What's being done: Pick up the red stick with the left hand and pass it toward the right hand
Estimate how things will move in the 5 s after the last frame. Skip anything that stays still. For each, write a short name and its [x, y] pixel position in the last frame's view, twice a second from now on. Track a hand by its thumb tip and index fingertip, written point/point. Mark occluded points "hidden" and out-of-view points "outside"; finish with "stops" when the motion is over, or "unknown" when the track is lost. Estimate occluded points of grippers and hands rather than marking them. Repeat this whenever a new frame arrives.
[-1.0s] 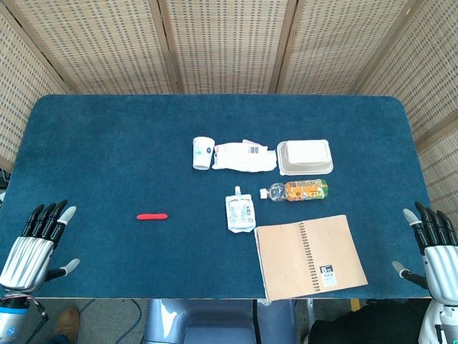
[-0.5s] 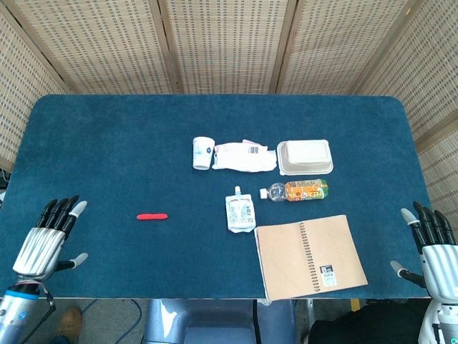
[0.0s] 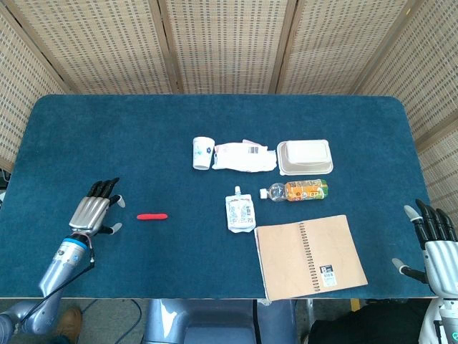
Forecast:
red clay stick: [152, 216] [152, 216] [152, 216] [152, 216] [153, 216] [153, 217] [151, 216] [150, 211] [174, 204] [225, 201] [249, 209]
left robot hand: [121, 224]/[124, 206] [137, 221]/[139, 210] [142, 222]/[145, 213] [144, 221]/[146, 213] [145, 220]/[147, 214] [145, 220]/[147, 215] [144, 219]/[145, 214] [142, 214]/[143, 209] [168, 209]/[170, 203] [218, 205]/[222, 200] [240, 212]/[244, 207]
right robot hand: [393, 259]/[405, 206] [392, 259]/[404, 206] [392, 259]/[402, 206] [393, 259]/[404, 206] [394, 259]/[404, 206] [394, 259]/[404, 206] [393, 259]/[404, 206] [391, 259]/[402, 206] [377, 249]/[382, 202] [334, 237]/[328, 201] [304, 224]/[304, 190]

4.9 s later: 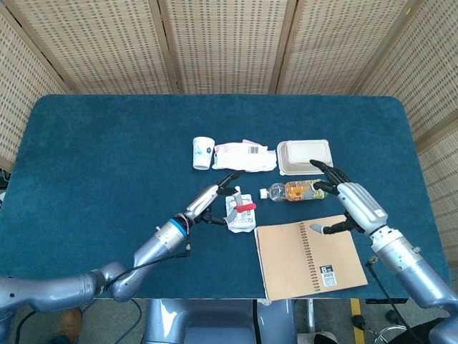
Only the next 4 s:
red clay stick: [245, 208] [261, 212] [263, 213] [264, 215] [264, 213] [264, 214] [265, 214] [264, 201] [322, 187]
left robot hand: [237, 211]/[240, 206] [251, 215]/[256, 210] [253, 216]/[258, 211] [254, 218]/[259, 212] [255, 218]/[259, 212] [255, 218]/[259, 212] [254, 217]/[258, 212] [241, 207]/[245, 202] [159, 168]/[163, 163]
right robot hand: [311, 226]/[312, 189] [278, 217]/[270, 194] [272, 218]/[266, 200] [269, 219]/[265, 205] [271, 212]/[266, 207] [272, 213]/[267, 209] [274, 210]/[269, 208] [286, 199]/[282, 197] [338, 184]/[333, 180]

